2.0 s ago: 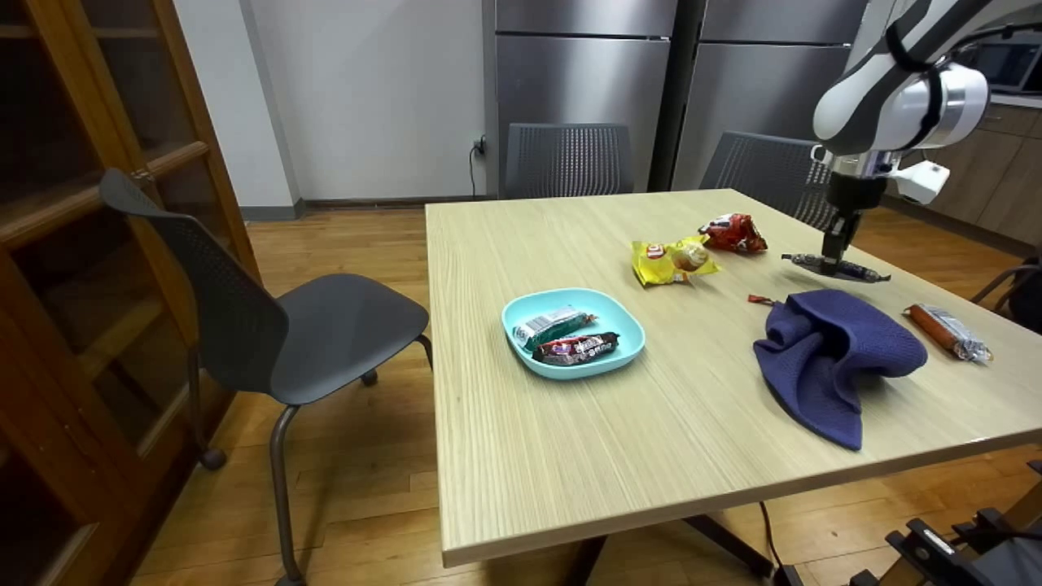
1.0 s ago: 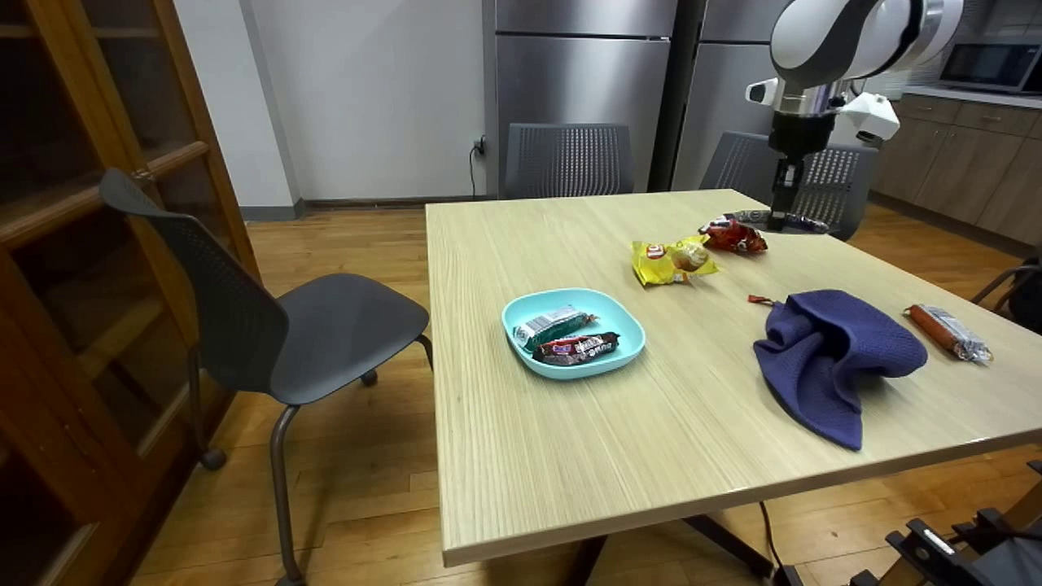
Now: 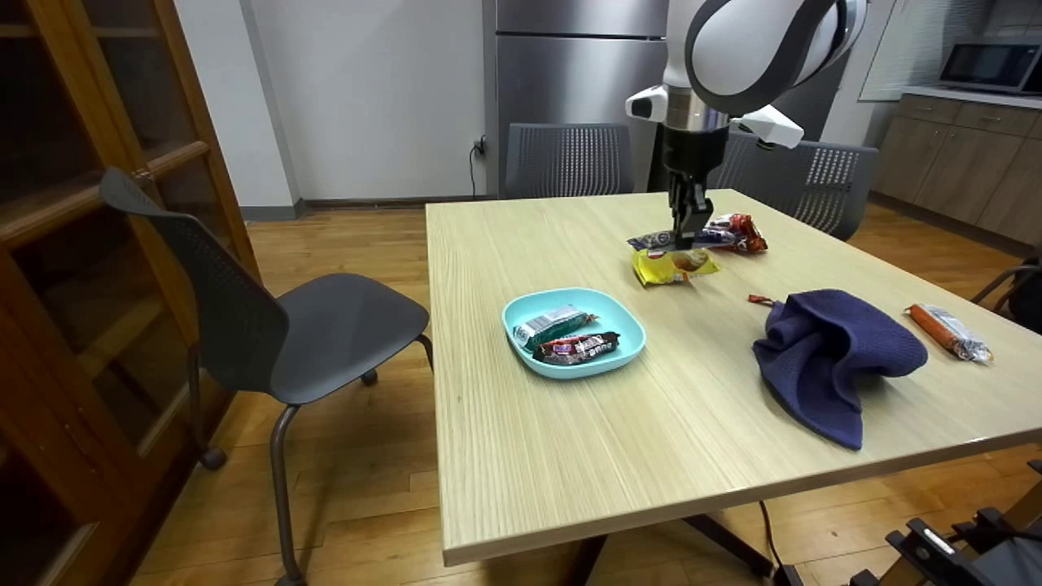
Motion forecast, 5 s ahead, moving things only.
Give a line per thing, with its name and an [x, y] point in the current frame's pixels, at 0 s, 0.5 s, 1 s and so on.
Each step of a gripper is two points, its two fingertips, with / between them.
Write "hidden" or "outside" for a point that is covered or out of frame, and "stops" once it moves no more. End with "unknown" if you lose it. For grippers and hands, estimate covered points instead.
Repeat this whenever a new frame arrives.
dark purple snack bar: [684, 239] [653, 266] [628, 282] [606, 289] [584, 290] [561, 291] [554, 295] [555, 299] stops
gripper: [682, 240]/[685, 247] [647, 269]/[651, 276] [628, 289]/[632, 296] [601, 294]/[605, 302] [568, 298]/[572, 305] [553, 291]/[556, 298] [547, 289]/[554, 305] [546, 271]/[559, 305] [596, 233]/[594, 265] [680, 202]/[662, 225] [776, 202]/[746, 214]

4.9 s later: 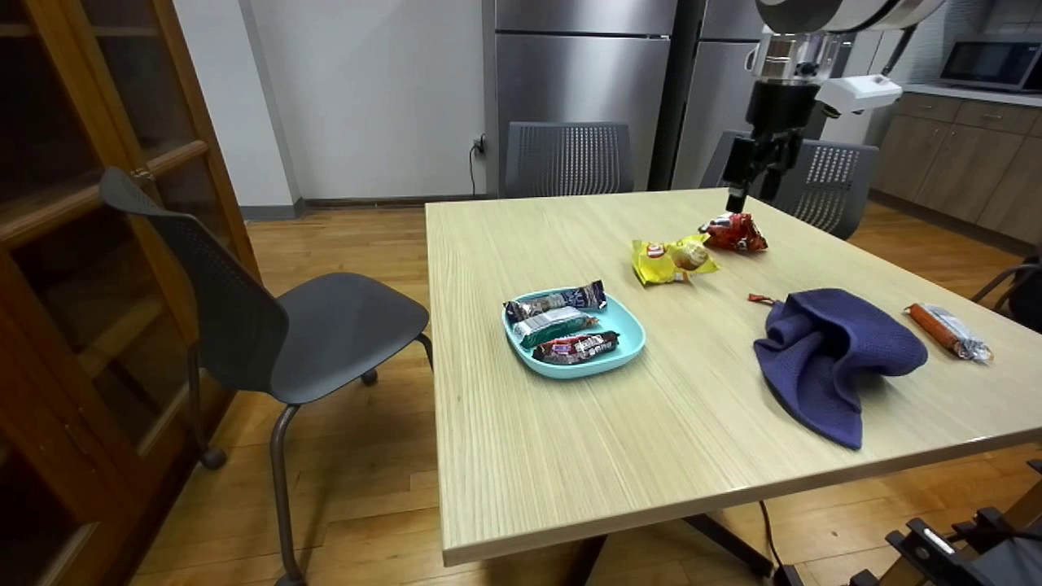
gripper: [763, 201]/[733, 213] [793, 205]/[763, 218] [798, 213]/[762, 222] [851, 240]/[801, 234] [927, 267]/[867, 256] [966, 286]/[901, 273] [980, 315]/[911, 301] [993, 323]/[923, 313] [982, 329]/[914, 320] [965, 336]/[921, 330] [951, 330]/[922, 326]

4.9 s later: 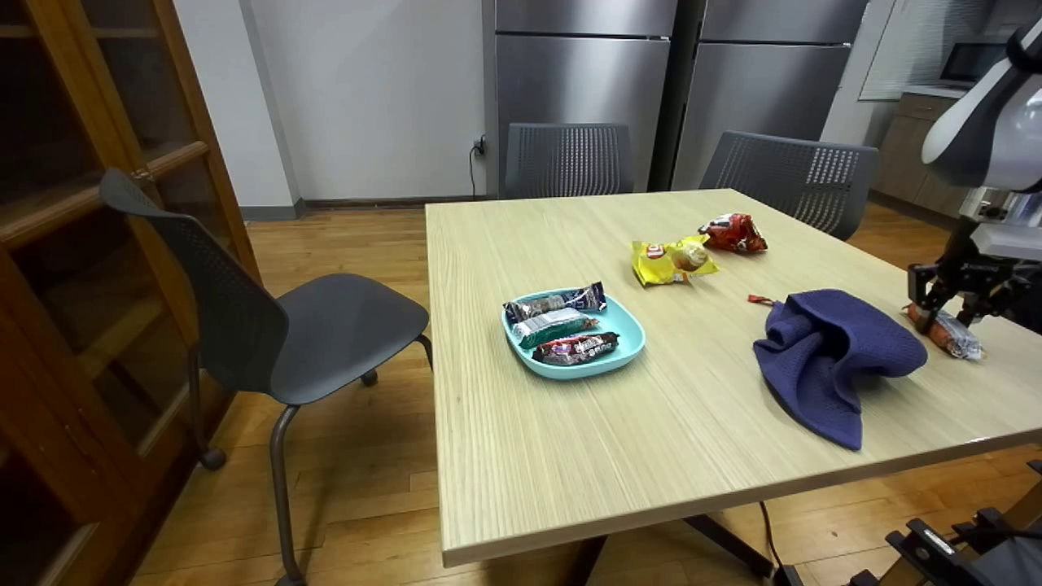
orange and silver snack bar: [944, 330] [932, 292] [875, 259] [794, 246] [713, 262] [660, 286] [625, 301] [611, 311] [601, 316] stops
gripper: [955, 335]/[925, 331] [942, 298]/[913, 296] [888, 256]/[862, 255] [799, 246]/[776, 247] [715, 262]/[694, 264] [662, 286]/[642, 290] [630, 302]/[612, 310] [614, 316]/[597, 325] [604, 315]/[588, 324] [606, 309]/[582, 325] [623, 266]/[581, 285]

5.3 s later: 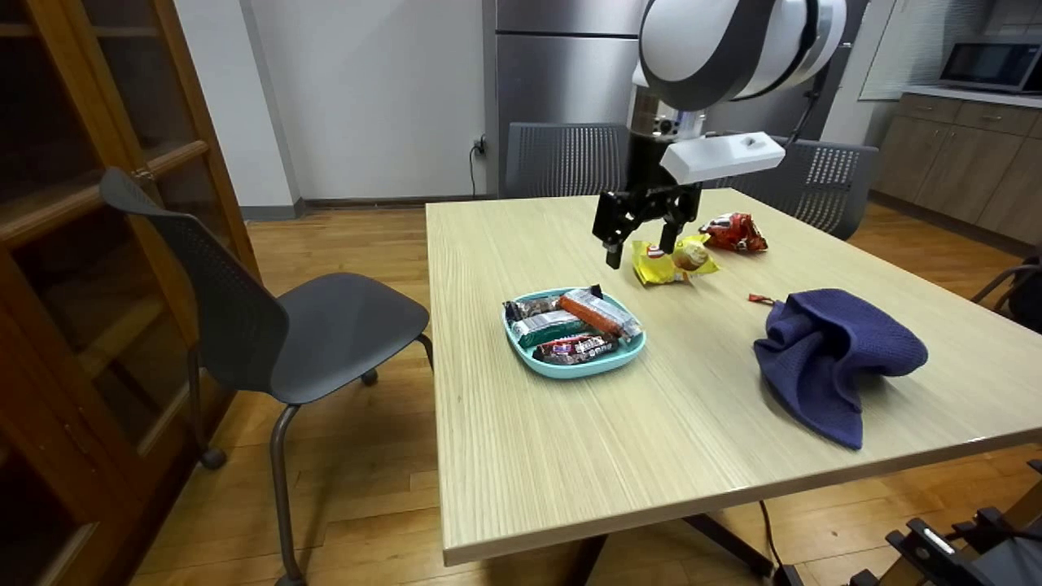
navy blue cloth: [834, 355] [834, 355] [834, 355] [834, 355] [834, 355] [834, 357] [833, 358] [832, 360] [830, 361] [825, 353] [807, 333]
gripper: [664, 252]/[615, 267] [738, 251]/[685, 262] [782, 255]/[733, 269] [839, 267]/[792, 288] [852, 282]/[805, 305] [839, 296]/[794, 319] [833, 298]/[787, 321] [819, 307]/[796, 319] [807, 314]/[806, 314] [802, 302]/[801, 303] [780, 253]/[779, 253]

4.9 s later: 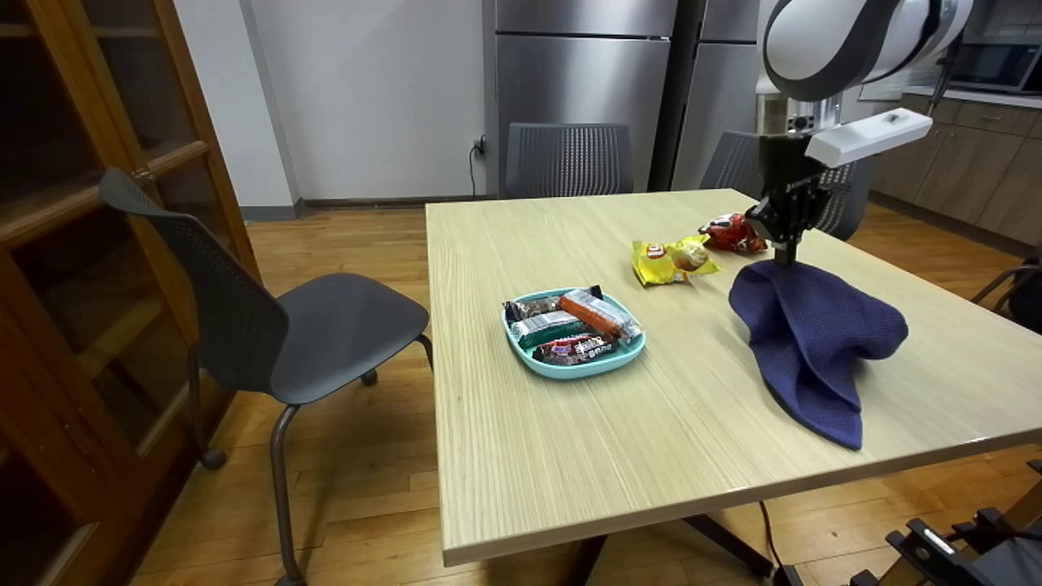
navy blue cloth: [812, 337] [793, 323] [774, 313] [755, 302] [728, 282] [709, 250] [698, 235] [680, 236] [663, 240] [646, 244] [632, 249]
gripper: [787, 265]/[786, 265] [765, 235]/[764, 236] [748, 218]/[748, 219] [733, 208]/[732, 208] [720, 186]/[719, 186] [730, 136]/[729, 136] [721, 109]/[720, 108] [683, 128]/[682, 128] [661, 144]/[659, 144] [641, 131]/[640, 131] [619, 122]/[618, 122]

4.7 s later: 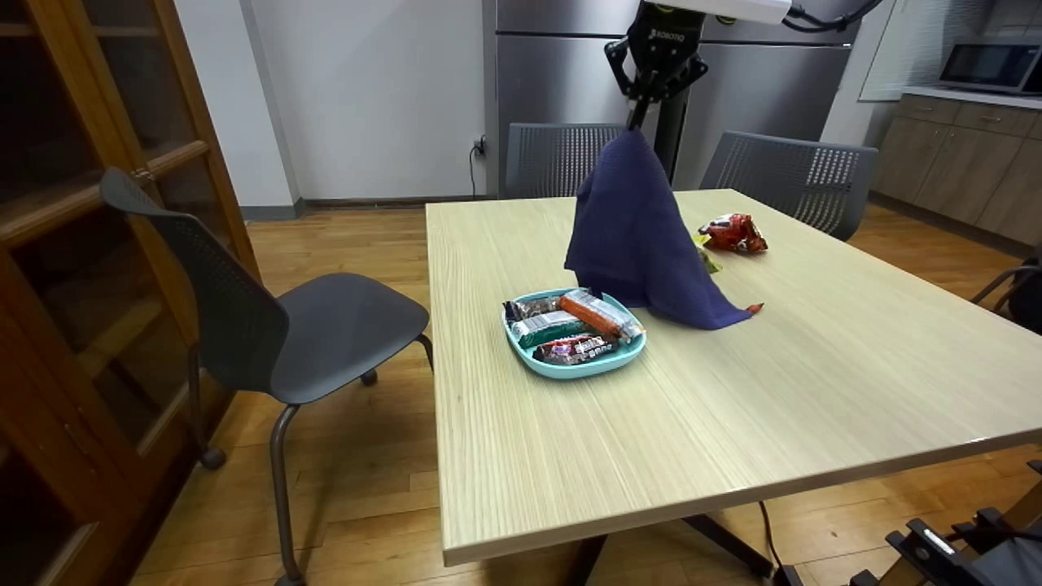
navy blue cloth: [640, 246] [628, 251] [615, 256] [611, 259] [601, 254] [596, 251] [593, 246] [591, 237] [587, 244] [583, 266] [582, 280]
gripper: [633, 127]/[632, 127] [613, 123]/[612, 123] [602, 142]/[600, 142] [596, 145]/[595, 145] [587, 133]/[586, 133] [583, 133]/[581, 133] [580, 129]/[579, 129] [580, 110]/[579, 110] [581, 112]/[580, 112] [568, 144]/[567, 144] [569, 176]/[568, 176]

